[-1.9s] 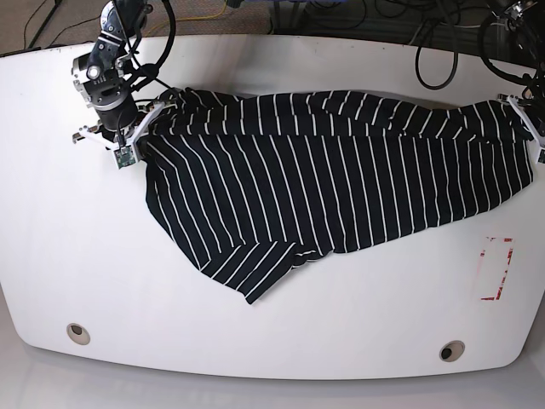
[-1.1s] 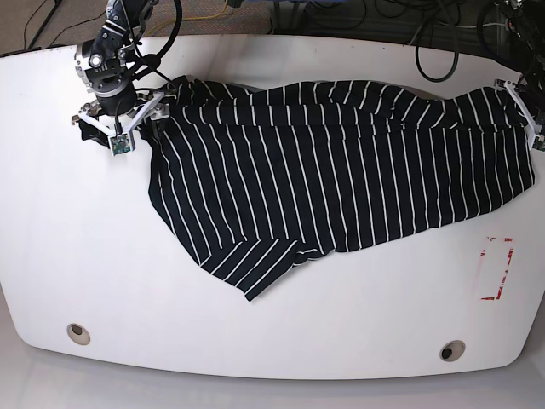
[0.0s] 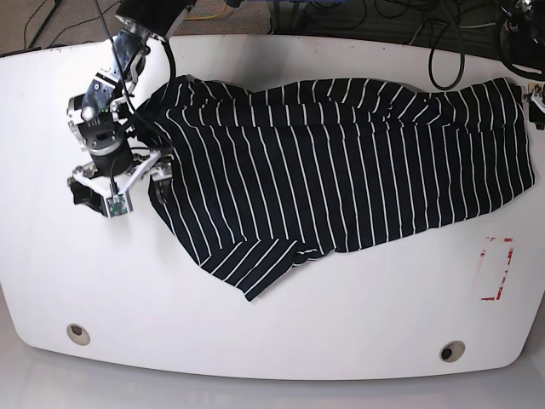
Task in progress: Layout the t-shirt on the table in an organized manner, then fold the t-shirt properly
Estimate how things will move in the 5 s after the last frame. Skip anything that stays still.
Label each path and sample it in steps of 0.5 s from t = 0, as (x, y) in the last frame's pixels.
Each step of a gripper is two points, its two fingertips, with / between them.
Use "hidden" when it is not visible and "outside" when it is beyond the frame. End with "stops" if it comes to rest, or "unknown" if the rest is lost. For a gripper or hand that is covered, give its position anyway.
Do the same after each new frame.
robot's left gripper: outside outside outside outside outside outside/(540, 173) outside/(524, 179) (535, 182)/(509, 188) (526, 184)/(510, 188) (518, 185)/(517, 186) (523, 188)/(522, 188)
robot's right gripper: (162, 210)/(113, 220) (176, 247)/(132, 254) (196, 250)/(157, 254) (221, 249)/(183, 252) (229, 250)/(199, 252) (214, 247)/(213, 247) (214, 246)/(213, 246) (210, 246)/(209, 246) (198, 254)/(197, 254) (206, 248)/(205, 249) (205, 244)/(204, 244)

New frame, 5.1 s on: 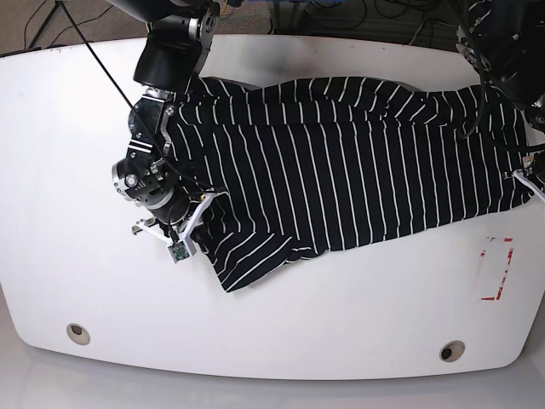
navy striped t-shirt: (323, 164) (318, 162) (281, 193) (271, 250) (294, 332) (319, 379) (311, 369) (290, 334) (275, 263) (284, 214) (280, 191)
robot's left gripper: (528, 194)/(527, 194) (533, 225)/(532, 225) (501, 286)/(500, 286) (504, 360)/(502, 360) outside outside outside (543, 404)/(543, 404) (528, 278)/(527, 278) (526, 171)/(525, 171) (519, 122)/(518, 122)
robot's right gripper: (201, 241)/(200, 241) (172, 247)/(171, 248) (115, 272)/(114, 272) (72, 325)/(70, 326) outside outside outside (11, 344)/(10, 344) (42, 236)/(41, 236) (62, 173)/(61, 173) (81, 131)/(79, 131)

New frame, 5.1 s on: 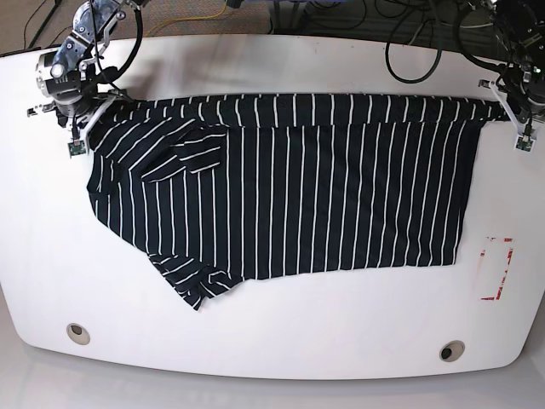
navy striped t-shirt: (279, 187) (279, 181) (278, 176) (278, 176) (278, 173) (278, 176) stops
robot's left gripper: (519, 119)/(518, 119) (519, 112)/(519, 112) (518, 114)/(516, 113) (524, 124)/(516, 120) (538, 140)/(506, 126) outside/(514, 172) outside/(529, 178) outside/(523, 174) (509, 179)/(491, 174) (520, 179)/(501, 175) (499, 189)/(488, 187)
robot's right gripper: (82, 125)/(81, 126) (86, 110)/(85, 110) (88, 102)/(87, 102) (90, 102)/(85, 102) (109, 97)/(62, 104) (103, 108)/(55, 113) (103, 111)/(55, 115) (106, 120)/(57, 123) (101, 146)/(52, 146) (79, 130)/(32, 129) (104, 148)/(69, 145)

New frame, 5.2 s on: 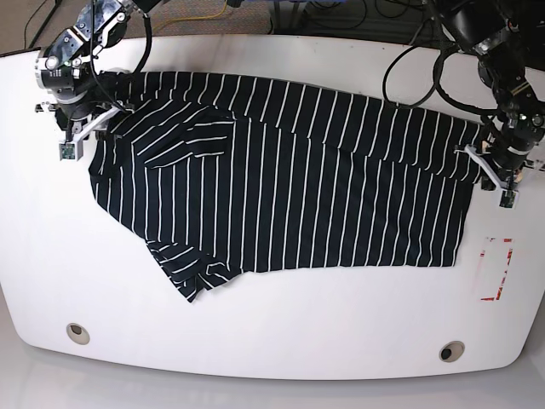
navy striped t-shirt: (278, 178) (278, 178) (278, 179) (272, 176) (264, 170) (263, 163) (263, 156) (270, 144) (281, 135) (285, 132) (285, 132)
robot's left gripper: (482, 192)/(481, 192) (474, 171)/(473, 171) (474, 168)/(474, 168) (472, 162)/(472, 162) (464, 146)/(464, 146) (462, 143)/(462, 142) (470, 112)/(470, 111) (481, 94)/(480, 94) (498, 91)/(490, 90) (519, 127)/(492, 121) (522, 179)/(494, 173)
robot's right gripper: (99, 139)/(90, 138) (123, 129)/(122, 129) (129, 130)/(128, 130) (114, 115)/(114, 115) (108, 110)/(107, 110) (106, 108)/(105, 108) (101, 103)/(100, 103) (102, 96)/(101, 97) (100, 106)/(90, 108) (107, 129)/(69, 134) (105, 187)/(69, 188)

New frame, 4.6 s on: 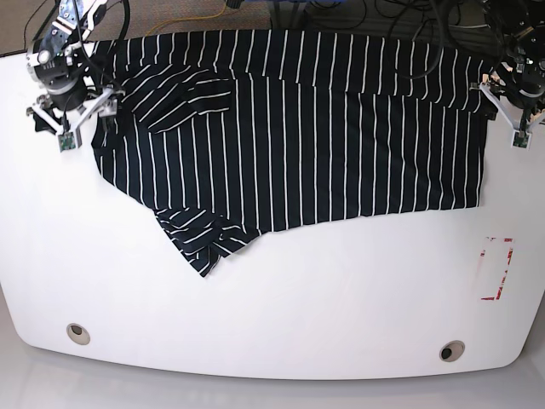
robot's left gripper: (521, 135)/(494, 129) (518, 191)/(489, 185) (498, 237)/(470, 229) (501, 238)/(473, 230) (497, 225)/(469, 217) (495, 220)/(468, 212) (493, 220)/(466, 212) (489, 215)/(463, 207) (491, 214)/(464, 207) (508, 205)/(483, 205) (495, 199)/(472, 200)
robot's right gripper: (105, 143)/(68, 148) (110, 198)/(75, 199) (144, 232)/(112, 232) (171, 232)/(139, 234) (178, 230)/(146, 232) (173, 230)/(140, 233) (180, 218)/(148, 221) (191, 221)/(163, 223) (180, 222)/(179, 222) (174, 226)/(172, 226) (183, 226)/(181, 226)

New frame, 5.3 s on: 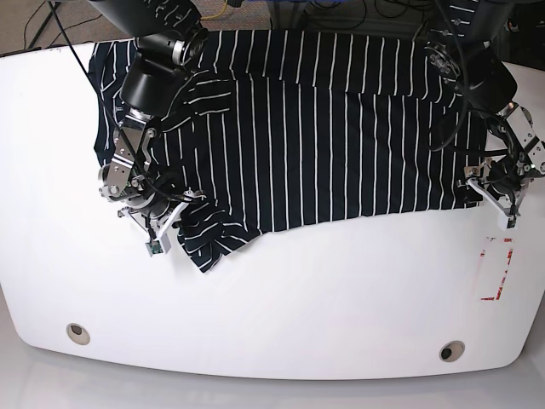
navy striped t-shirt: (286, 132) (285, 133) (284, 135) (284, 135) (286, 138) (290, 137) (295, 135) (299, 133) (302, 123) (304, 116) (307, 111)
robot's left gripper: (487, 199)/(464, 201) (475, 203)/(460, 203) (453, 210)/(452, 210) (463, 214)/(461, 214) (478, 211)/(476, 211) (487, 208)/(485, 207) (498, 212)/(496, 212) (502, 205)/(500, 205) (500, 184)/(499, 183) (500, 177)/(498, 177) (509, 172)/(507, 172)
robot's right gripper: (183, 226)/(181, 226) (171, 238)/(169, 239) (172, 245)/(170, 246) (167, 246)/(165, 246) (152, 244)/(150, 245) (151, 242)/(149, 242) (150, 247)/(148, 247) (153, 207)/(152, 207) (162, 178)/(160, 178) (163, 168)/(161, 169) (166, 152)/(164, 152)

